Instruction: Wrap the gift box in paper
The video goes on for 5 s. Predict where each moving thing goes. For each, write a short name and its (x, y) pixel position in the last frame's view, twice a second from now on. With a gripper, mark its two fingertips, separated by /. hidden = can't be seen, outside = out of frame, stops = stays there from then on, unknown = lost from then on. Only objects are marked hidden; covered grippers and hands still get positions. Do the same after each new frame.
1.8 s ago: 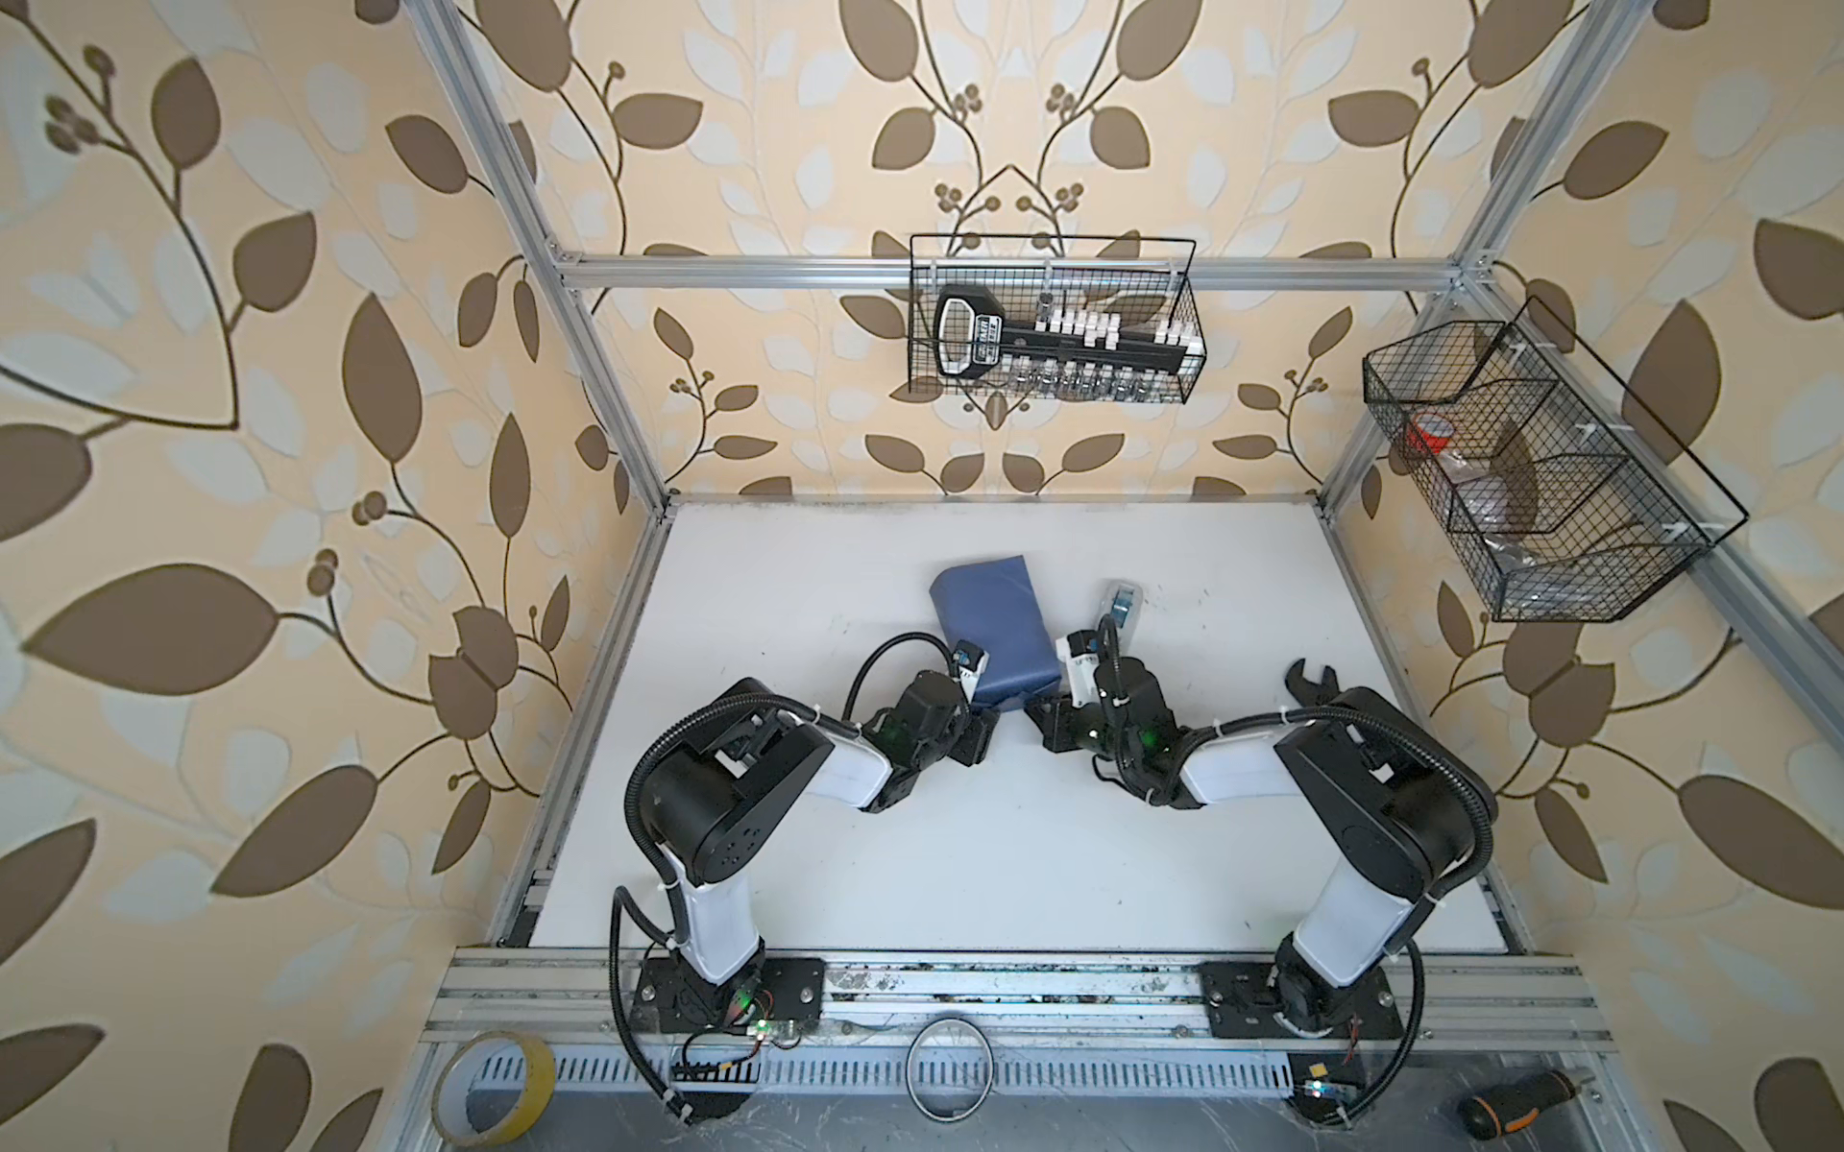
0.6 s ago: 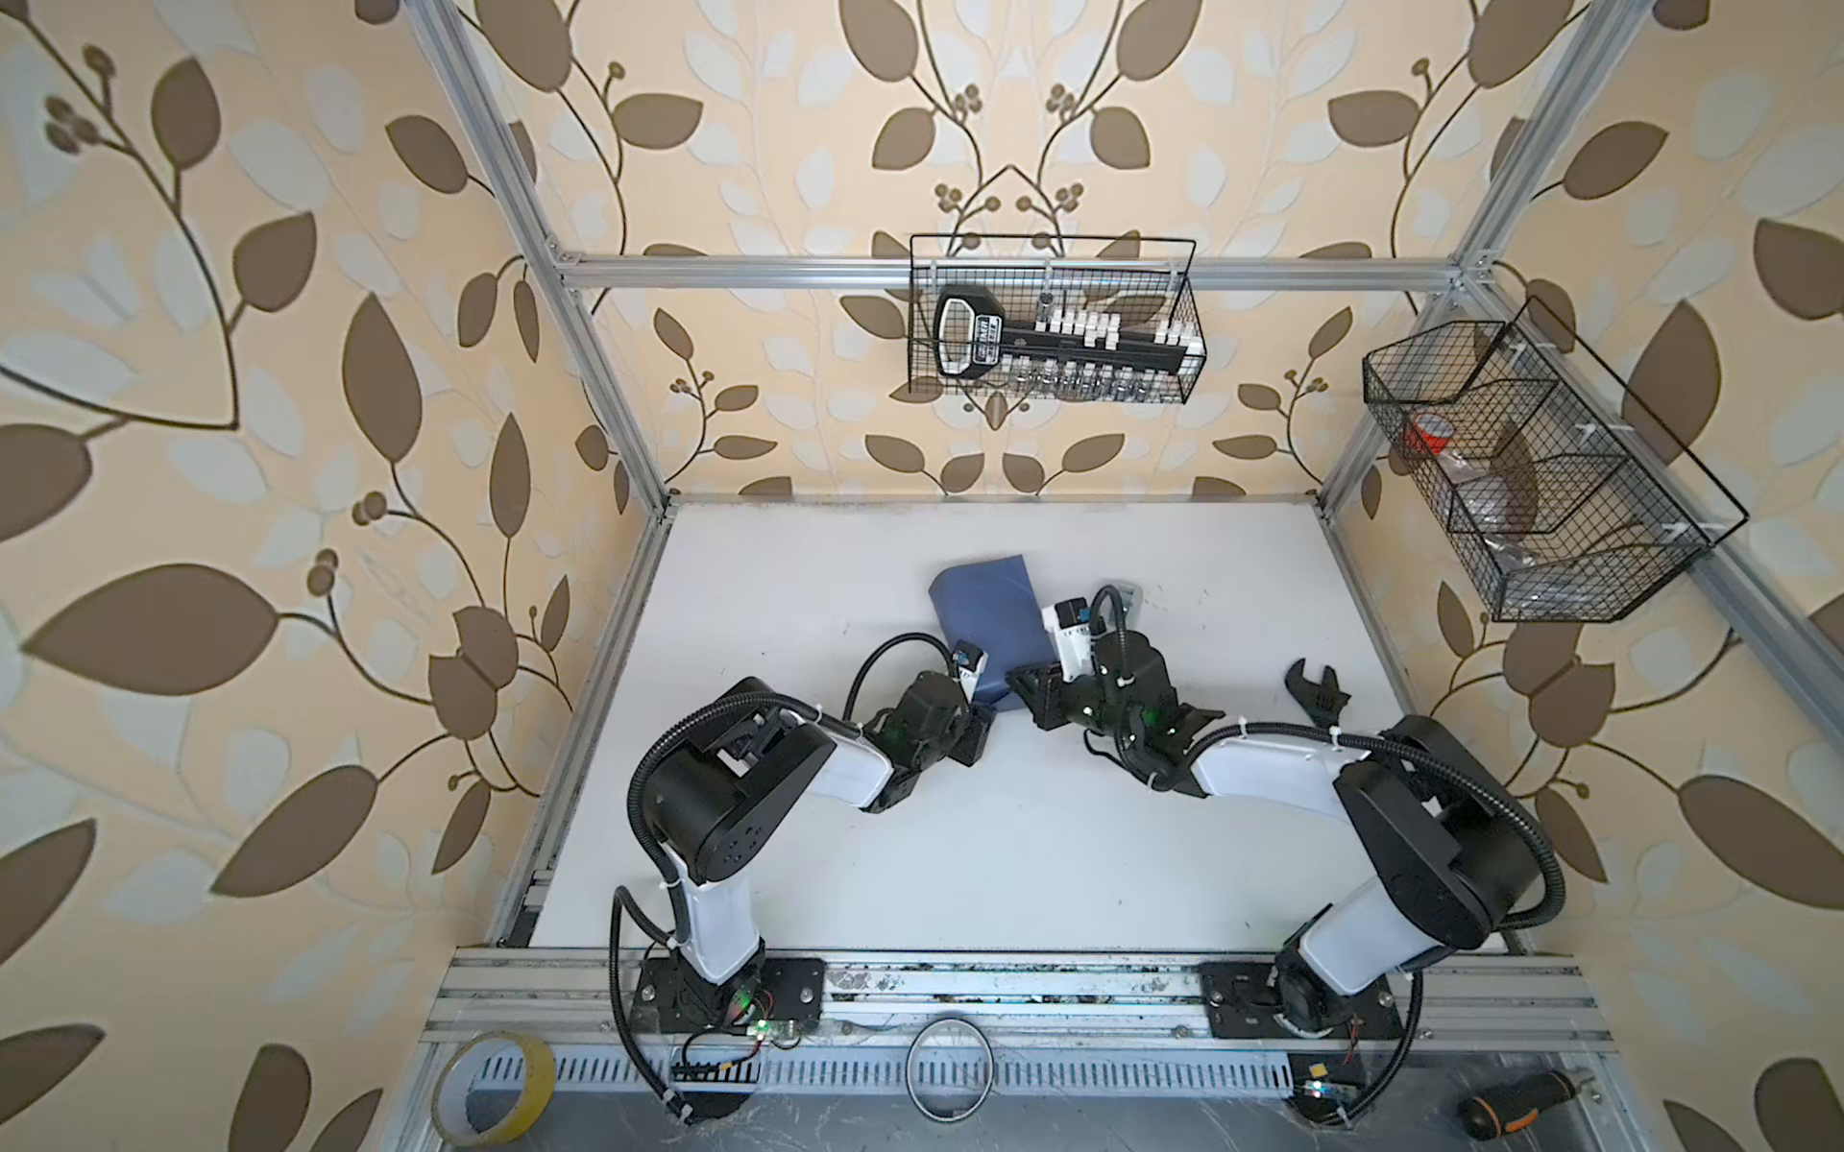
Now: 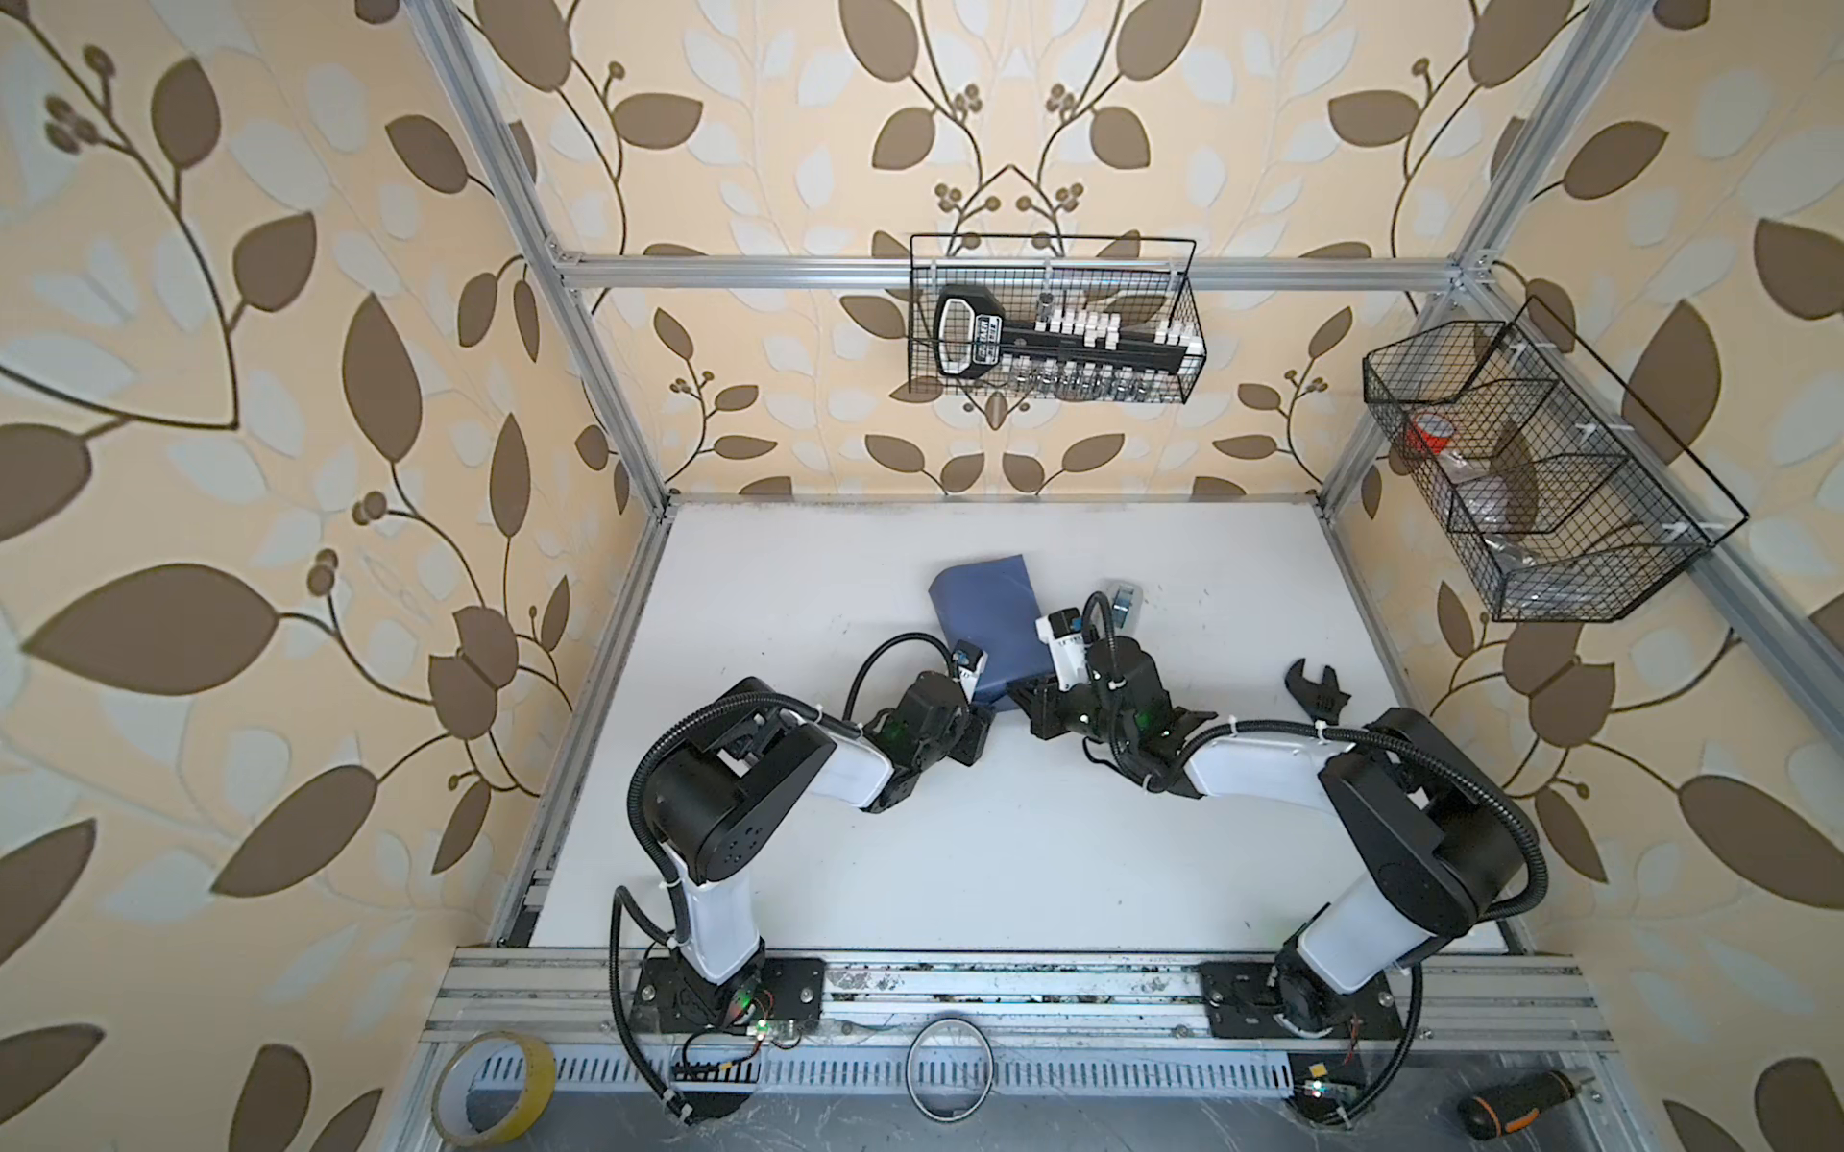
left gripper: (994, 711)/(988, 706) (994, 711)/(988, 706) (994, 710)/(988, 705) (994, 709)/(988, 704) (994, 708)/(988, 702) (993, 706)/(987, 700) (992, 704)/(986, 698) (992, 705)/(986, 699) (995, 716)/(989, 710) (996, 710)/(990, 704) (985, 669)/(978, 655)
right gripper: (1006, 691)/(1011, 685) (1008, 700)/(1014, 691) (1009, 699)/(1015, 690) (1010, 698)/(1016, 689) (1011, 697)/(1017, 688) (1011, 695)/(1017, 686) (1011, 693)/(1017, 684) (1011, 691)/(1017, 682) (1011, 687)/(1017, 679) (1026, 677)/(1033, 665) (1041, 649)/(1044, 631)

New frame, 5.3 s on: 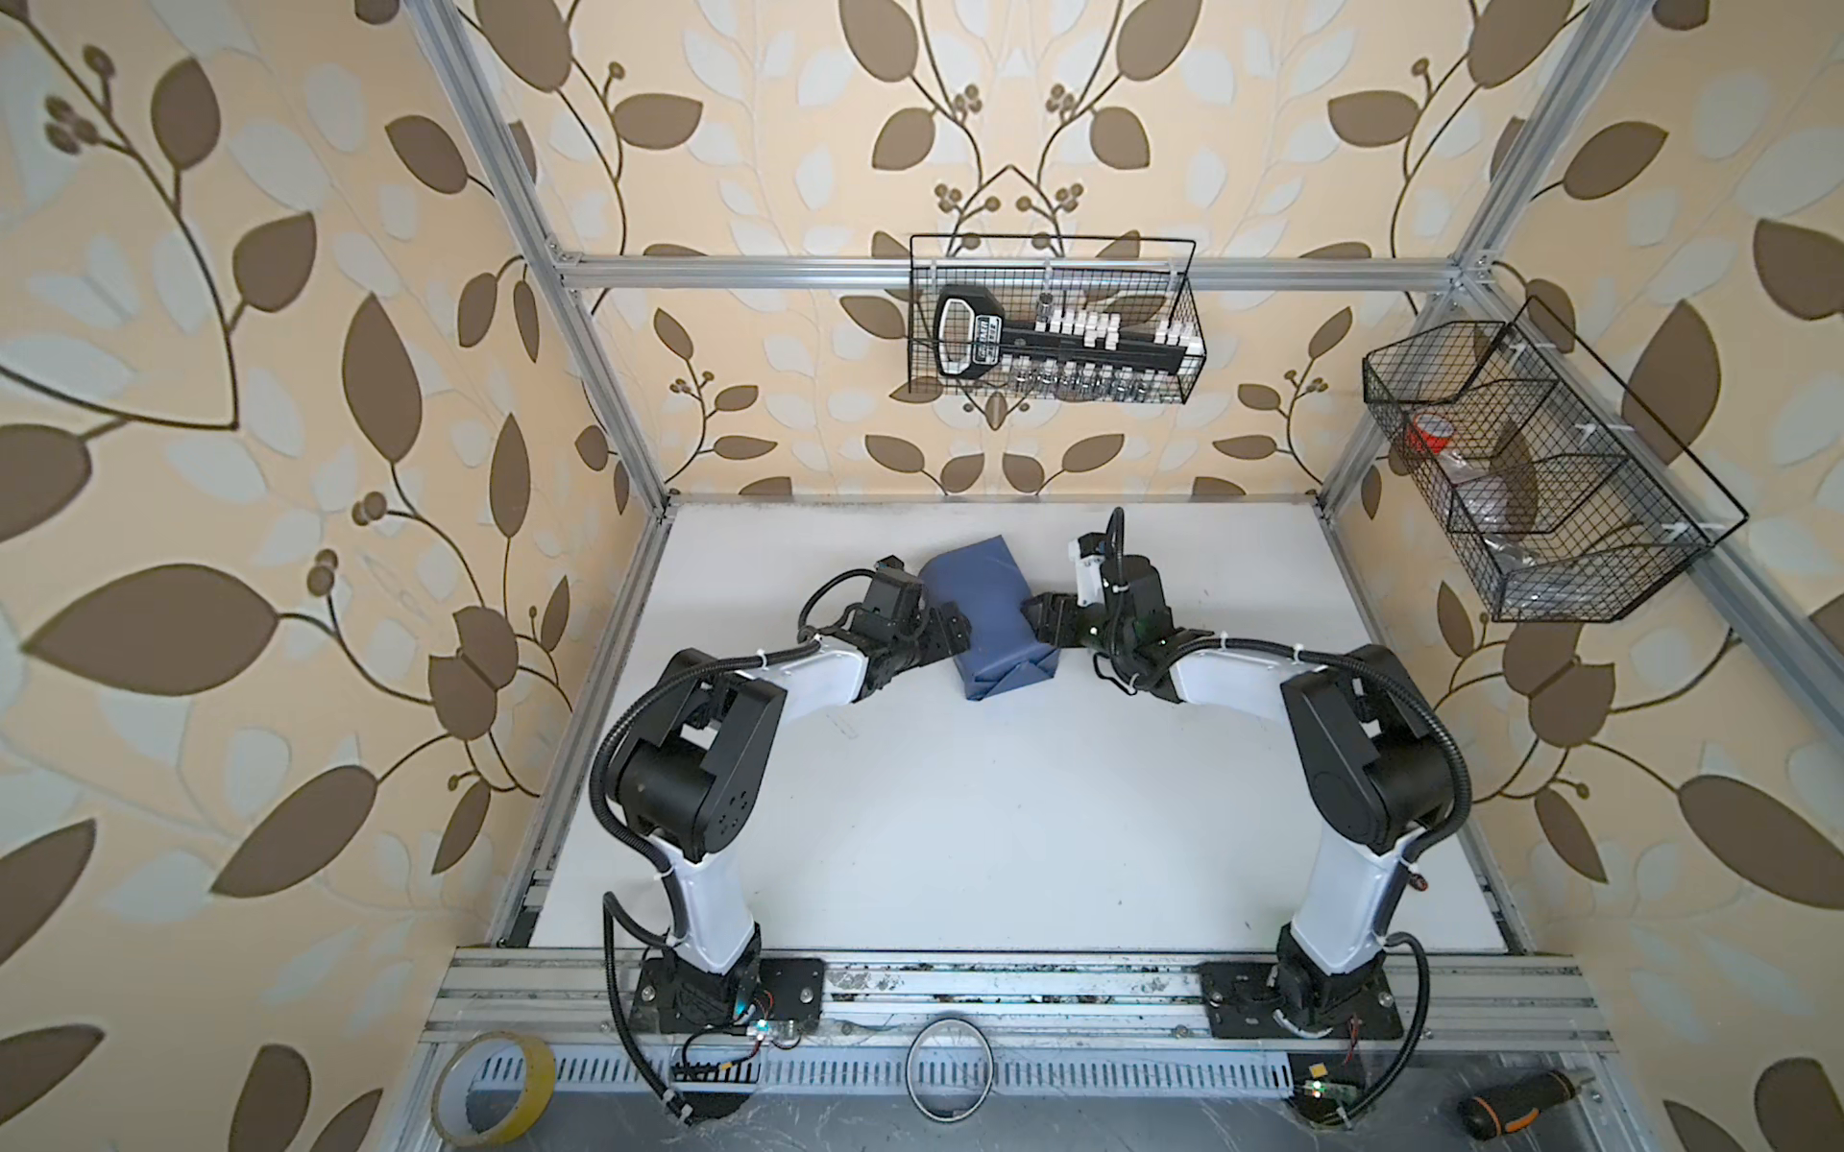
blue paper-wrapped gift box: (988, 613) (991, 634) (989, 706) (994, 706) (997, 684) (1002, 652) (997, 631) (997, 639) (993, 652) stops
left gripper: (971, 636)/(962, 611) (988, 654)/(968, 631) (981, 727)/(958, 703) (988, 688)/(965, 662) (997, 657)/(970, 633) (1002, 623)/(974, 604) (1000, 599)/(971, 585) (997, 613)/(965, 596) (993, 626)/(963, 609) (985, 651)/(958, 631) (981, 665)/(959, 645)
right gripper: (1029, 625)/(1023, 605) (1029, 677)/(1017, 657) (1049, 737)/(1037, 717) (1023, 691)/(1008, 674) (1027, 668)/(1008, 648) (1038, 637)/(1018, 614) (1043, 645)/(1026, 622) (1040, 665)/(1023, 642) stops

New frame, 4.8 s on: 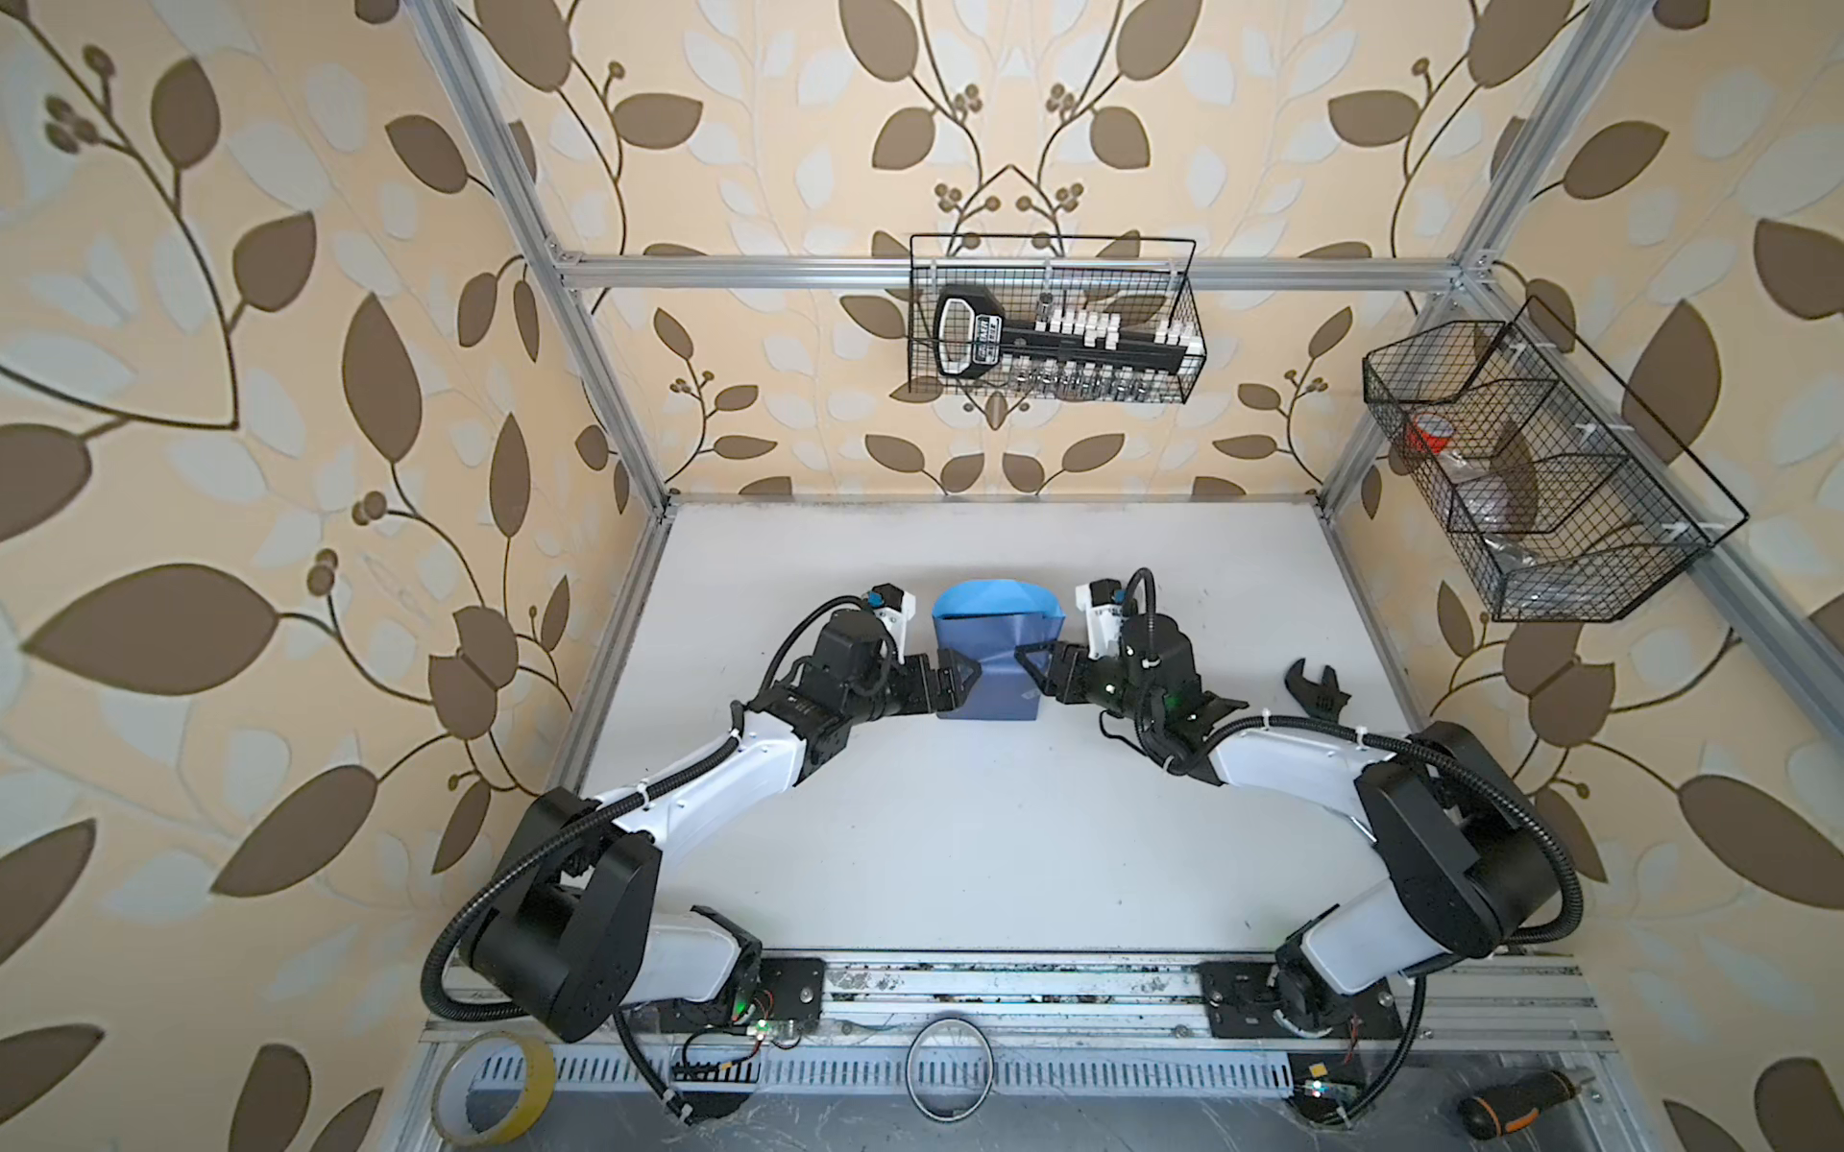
left gripper: (980, 674)/(957, 654) (983, 652)/(963, 631) (985, 635)/(968, 616) (984, 642)/(964, 624) (978, 638)/(961, 618) (983, 618)/(966, 600) (985, 611)/(968, 593) (977, 612)/(965, 592) stops
right gripper: (1032, 674)/(1014, 651) (1032, 668)/(1016, 644) (1031, 661)/(1017, 638) (1030, 653)/(1015, 630) (1034, 648)/(1020, 625) (1034, 646)/(1020, 625) (1034, 640)/(1022, 620) (1034, 636)/(1023, 615) (1033, 633)/(1021, 610) stops

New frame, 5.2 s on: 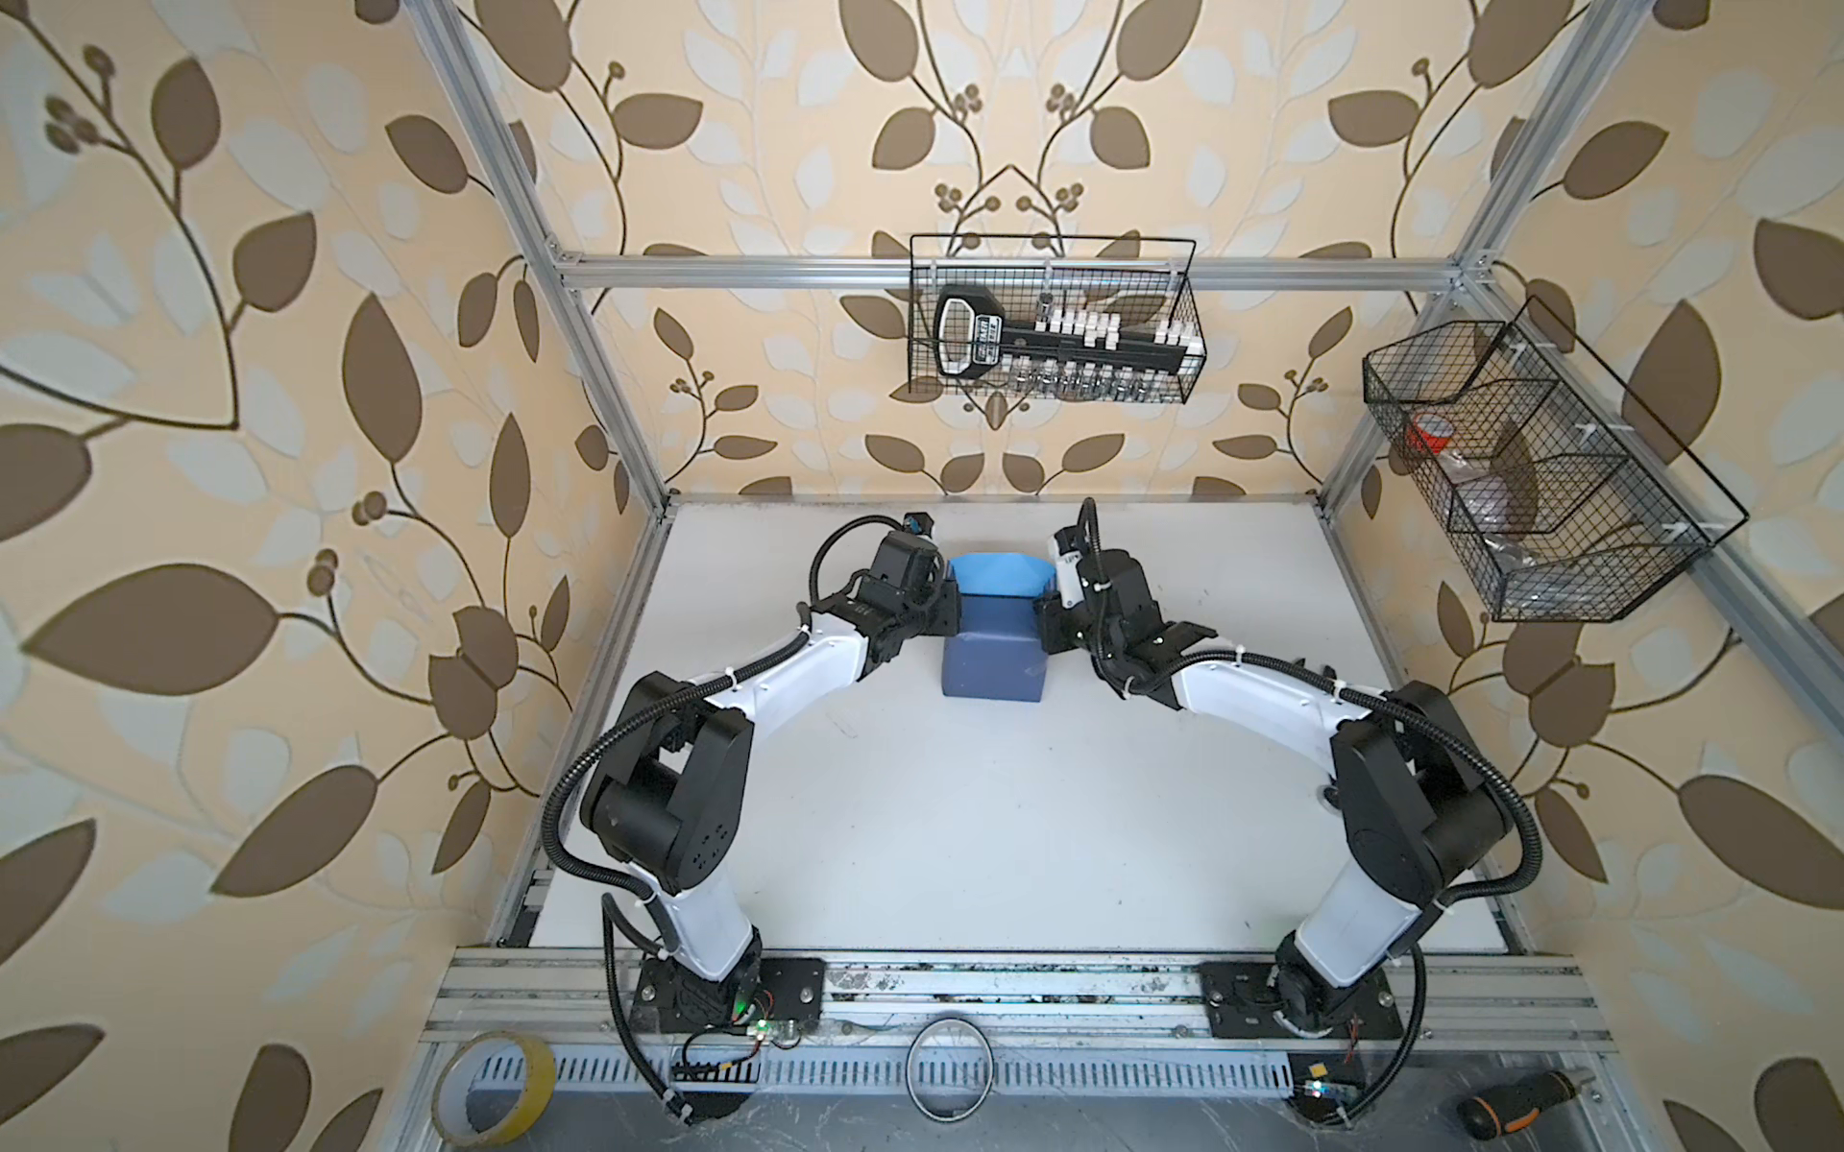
left gripper: (962, 613)/(957, 590) (971, 616)/(965, 593) (957, 639)/(951, 616) stops
right gripper: (1043, 625)/(1037, 602) (1043, 625)/(1037, 602) (1026, 642)/(1020, 619) (1023, 652)/(1013, 631) (1050, 619)/(1044, 606) (1051, 616)/(1047, 605) (1029, 629)/(1028, 619) (1013, 634)/(1013, 625) stops

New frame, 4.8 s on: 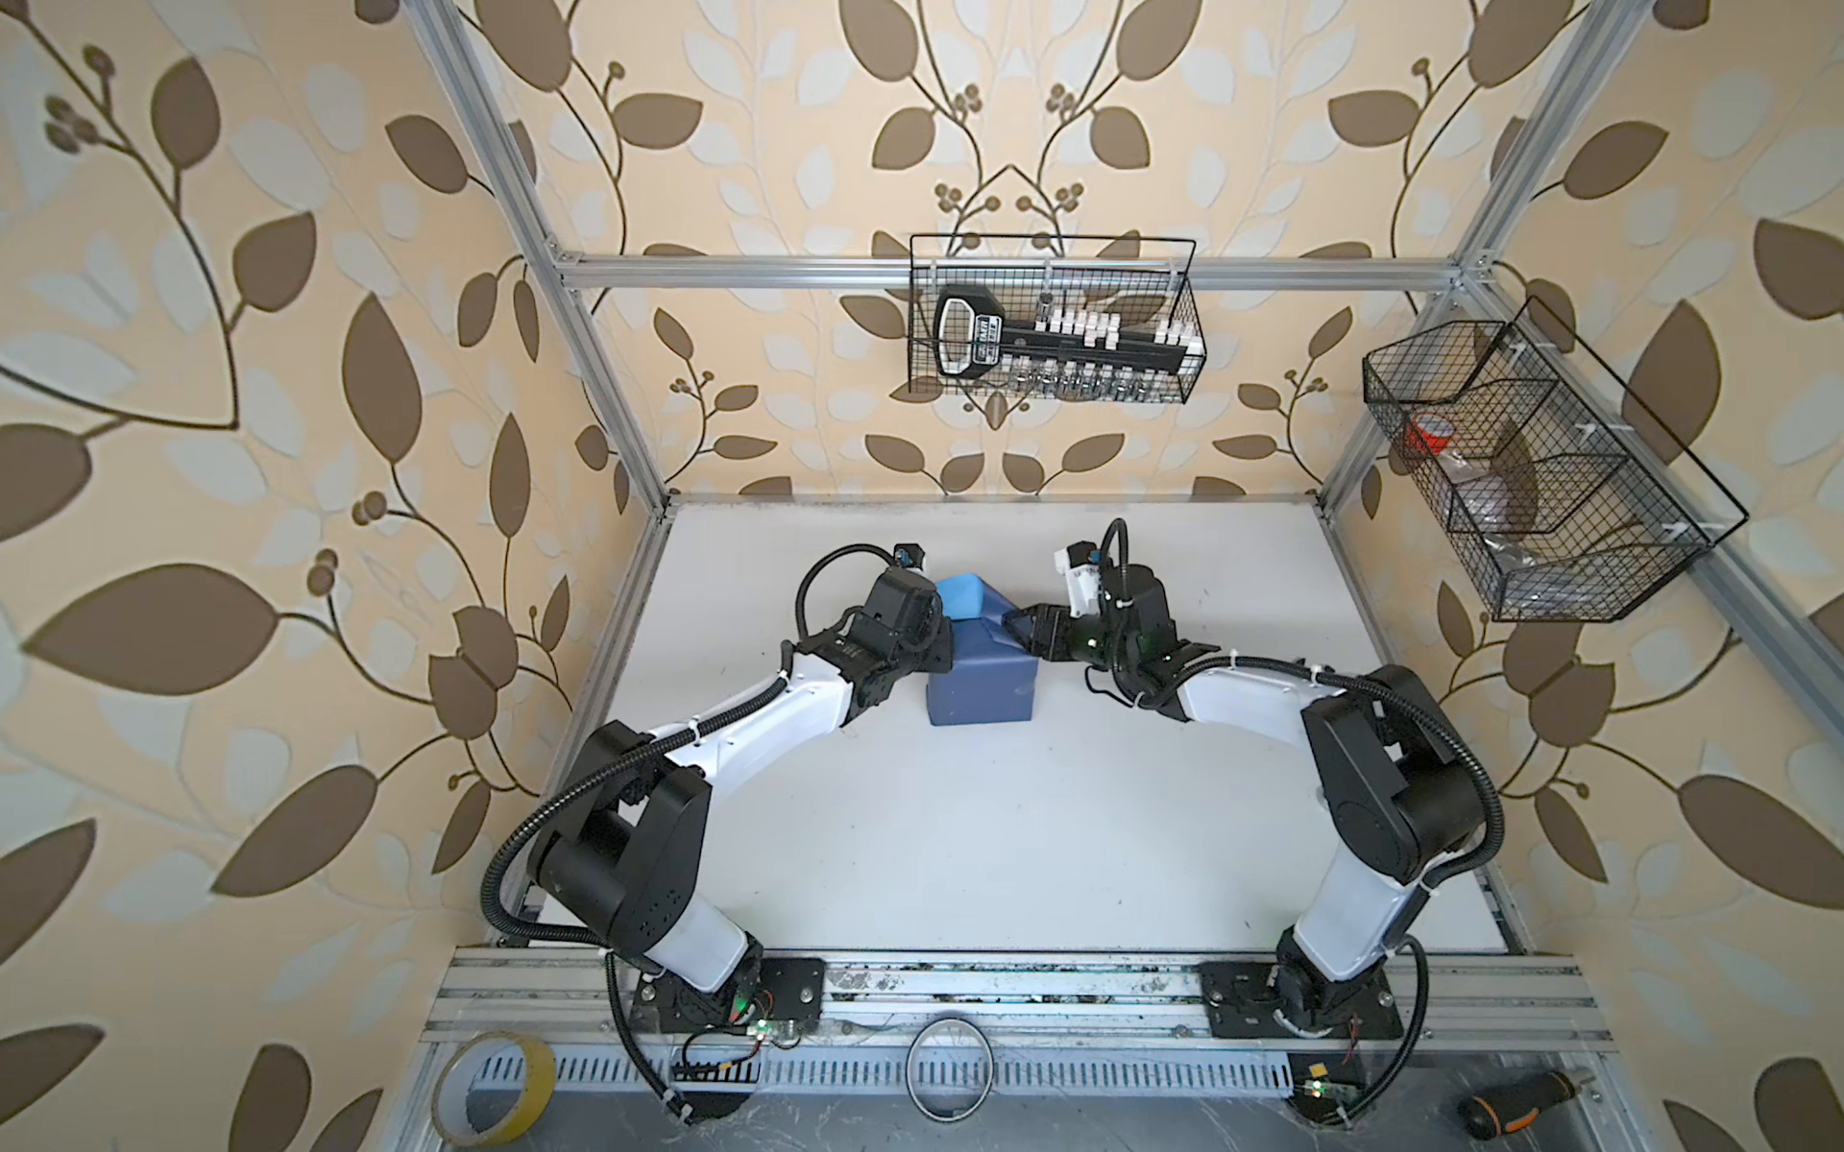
left gripper: (957, 651)/(951, 628) (940, 631)/(935, 617) (927, 624)/(922, 615) (931, 634)/(925, 625) (944, 635)/(938, 627) (956, 632)/(951, 624) (965, 631)/(960, 622) (974, 629)/(965, 619) stops

